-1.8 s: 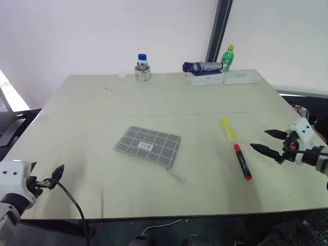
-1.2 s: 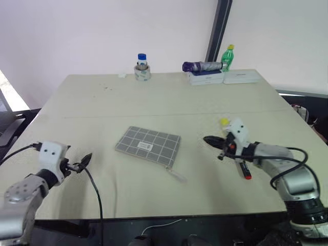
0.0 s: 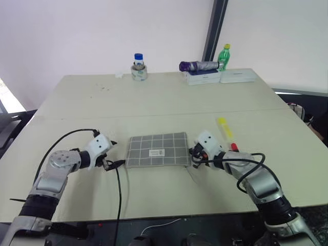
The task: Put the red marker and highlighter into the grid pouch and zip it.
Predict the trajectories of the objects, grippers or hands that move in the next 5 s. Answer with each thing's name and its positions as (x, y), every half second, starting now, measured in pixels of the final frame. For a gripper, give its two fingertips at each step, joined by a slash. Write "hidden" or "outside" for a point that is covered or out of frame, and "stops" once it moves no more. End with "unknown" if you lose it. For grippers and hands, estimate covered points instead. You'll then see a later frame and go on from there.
gray grid zipper pouch: (158, 151) (156, 151) (155, 151) (153, 156) (153, 157) (155, 146) (148, 134) (153, 137) (157, 138) (165, 136) (169, 136)
left gripper: (117, 143)/(126, 161) (122, 142)/(124, 164) (128, 138)/(122, 164) (135, 148)/(127, 176) (141, 160)/(135, 168) (139, 154)/(137, 158) (130, 143)/(133, 146) (135, 147)/(138, 149) (138, 148)/(141, 150) (147, 145)/(149, 148) (151, 145)/(153, 148)
right gripper: (188, 149)/(187, 151) (186, 147)/(186, 149) (183, 146)/(183, 148) (181, 144)/(181, 146) (181, 144)/(181, 146) (186, 138)/(184, 141) (195, 124)/(185, 135) (184, 129)/(176, 137) (177, 135)/(176, 136) (162, 148)/(161, 150) (171, 147)/(169, 151)

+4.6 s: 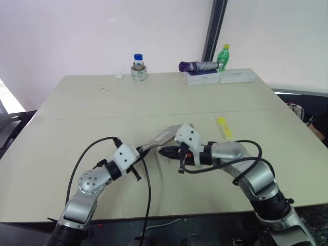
gray grid zipper pouch: (167, 136) (169, 136) (169, 135) (169, 134) (165, 131) (167, 132) (170, 137) (173, 143) (176, 149) (176, 139) (175, 129)
yellow highlighter: (224, 128) (224, 128) (224, 128) (224, 128) (217, 122) (197, 133) (194, 139) (190, 146) (186, 153) (179, 140) (176, 129)
left gripper: (149, 145)/(151, 148) (152, 145)/(153, 148) (153, 146)/(155, 148) (154, 146)/(156, 148) (150, 141)/(153, 143) (150, 142)/(152, 145) (154, 147)/(156, 150) (159, 152)/(159, 155) (163, 156)/(162, 160) (161, 149)/(161, 151) (158, 139)/(160, 141)
right gripper: (159, 150)/(158, 152) (175, 145)/(174, 149) (198, 134)/(196, 141) (221, 123)/(217, 133) (222, 124)/(217, 129) (204, 132)/(199, 140) (197, 136)/(193, 146) (190, 142)/(186, 154) (182, 147)/(180, 161) (212, 147)/(205, 166) (244, 160)/(234, 173)

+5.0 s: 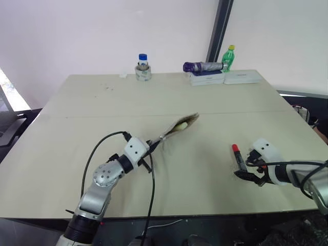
gray grid zipper pouch: (175, 129) (178, 132) (180, 134) (183, 139) (183, 144) (184, 150) (185, 148) (186, 136) (188, 133) stops
yellow highlighter: (176, 129) (180, 133) (182, 135) (185, 140) hidden hidden hidden hidden hidden hidden hidden
red and black marker: (240, 161) (227, 141) (218, 138) (210, 141) (200, 144) (196, 148) (193, 150) (189, 136) (191, 133) stops
left gripper: (158, 139)/(160, 141) (160, 142)/(162, 145) (161, 143)/(163, 146) (166, 147)/(166, 152) (170, 154)/(168, 159) (169, 159)/(168, 163) (168, 157)/(167, 161) (166, 143)/(168, 146) (168, 140)/(170, 142) stops
right gripper: (244, 160)/(234, 173) (236, 145)/(232, 151) (229, 139)/(227, 146) (220, 140)/(218, 145) (200, 140)/(200, 146) (197, 141)/(198, 150) (198, 133)/(202, 157) (220, 123)/(217, 145) (210, 130)/(209, 132) (201, 130)/(200, 132) (212, 124)/(211, 126)

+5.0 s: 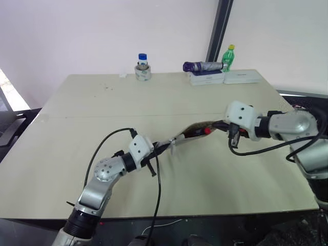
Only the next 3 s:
gray grid zipper pouch: (188, 133) (187, 134) (186, 114) (188, 112) (186, 116) (179, 129) (172, 142)
red and black marker: (193, 133) (179, 137) (176, 121) (178, 120) (177, 123) hidden hidden
left gripper: (169, 141)/(171, 143) (169, 141)/(171, 143) (170, 126)/(172, 128) (172, 124)/(174, 127) (169, 126)/(172, 129) (159, 133)/(163, 140) (147, 138)/(153, 153)
right gripper: (212, 124)/(211, 126) (191, 133)/(191, 135) (189, 126)/(186, 137) (182, 123)/(177, 131) (181, 126)/(179, 130) (201, 126)/(197, 131) (220, 125)/(212, 135)

